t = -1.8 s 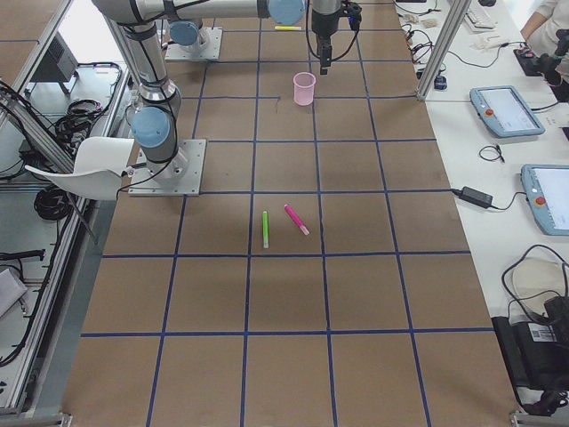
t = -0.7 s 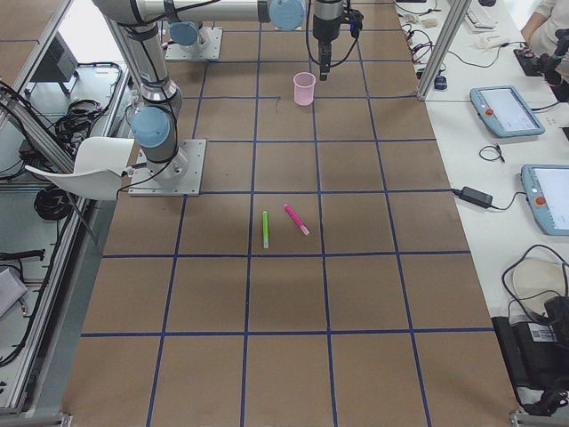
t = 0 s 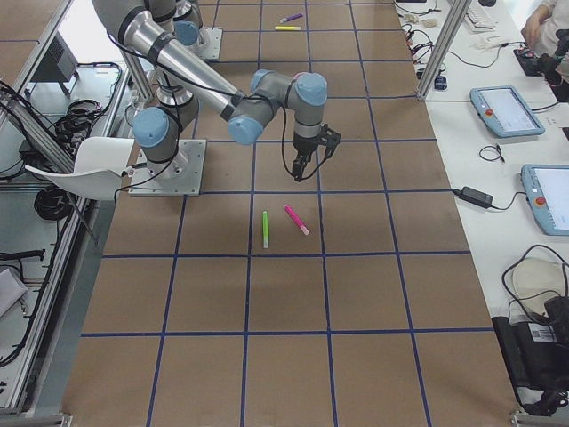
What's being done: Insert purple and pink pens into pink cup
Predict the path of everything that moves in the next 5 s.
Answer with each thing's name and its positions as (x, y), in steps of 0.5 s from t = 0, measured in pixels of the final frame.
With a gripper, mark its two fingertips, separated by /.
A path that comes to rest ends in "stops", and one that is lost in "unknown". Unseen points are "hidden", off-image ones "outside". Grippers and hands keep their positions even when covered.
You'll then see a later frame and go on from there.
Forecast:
pink pen: (296, 219) (296, 219) (296, 219) (300, 210) (305, 199) (309, 172) (309, 120) (308, 93) (306, 76) (305, 81) (304, 85)
robot's left gripper: outside outside outside outside outside outside outside outside outside outside/(305, 1) (300, 2)/(310, 8)
robot's right gripper: (308, 161)/(299, 179) (296, 191)/(284, 209) (295, 201)/(285, 217) (289, 208)/(284, 214) (289, 209)/(287, 212) (294, 163)/(292, 167) (297, 90)/(294, 93) (295, 50)/(291, 52) (298, 48)/(295, 50) stops

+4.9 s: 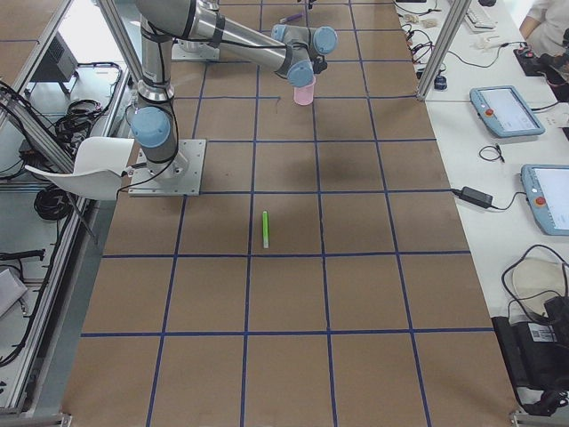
purple pen: (291, 18) hidden hidden hidden hidden hidden hidden hidden hidden (315, 67) (312, 72)
robot's left gripper: (300, 1)/(310, 7) (298, 8)/(308, 14) (299, 13)/(305, 17) (298, 14)/(300, 15) outside outside (348, 9)/(351, 11) (344, 30)/(346, 31) (334, 44)/(337, 45) (324, 53)/(327, 55) (320, 59)/(323, 61)
robot's right gripper: (298, 49)/(294, 51) (317, 43)/(298, 52) (327, 38)/(311, 54) (329, 51)/(324, 68) (326, 58)/(325, 75) (328, 65)/(328, 82) stops

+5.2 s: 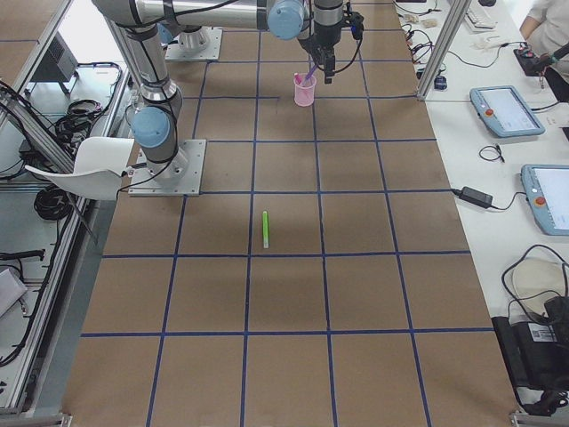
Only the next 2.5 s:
purple pen: (310, 74) (308, 79) (307, 84) stops
robot's left gripper: (319, 60)/(322, 62) (316, 60)/(322, 64) (314, 49)/(326, 61) (325, 29)/(331, 42) outside/(324, 10) outside

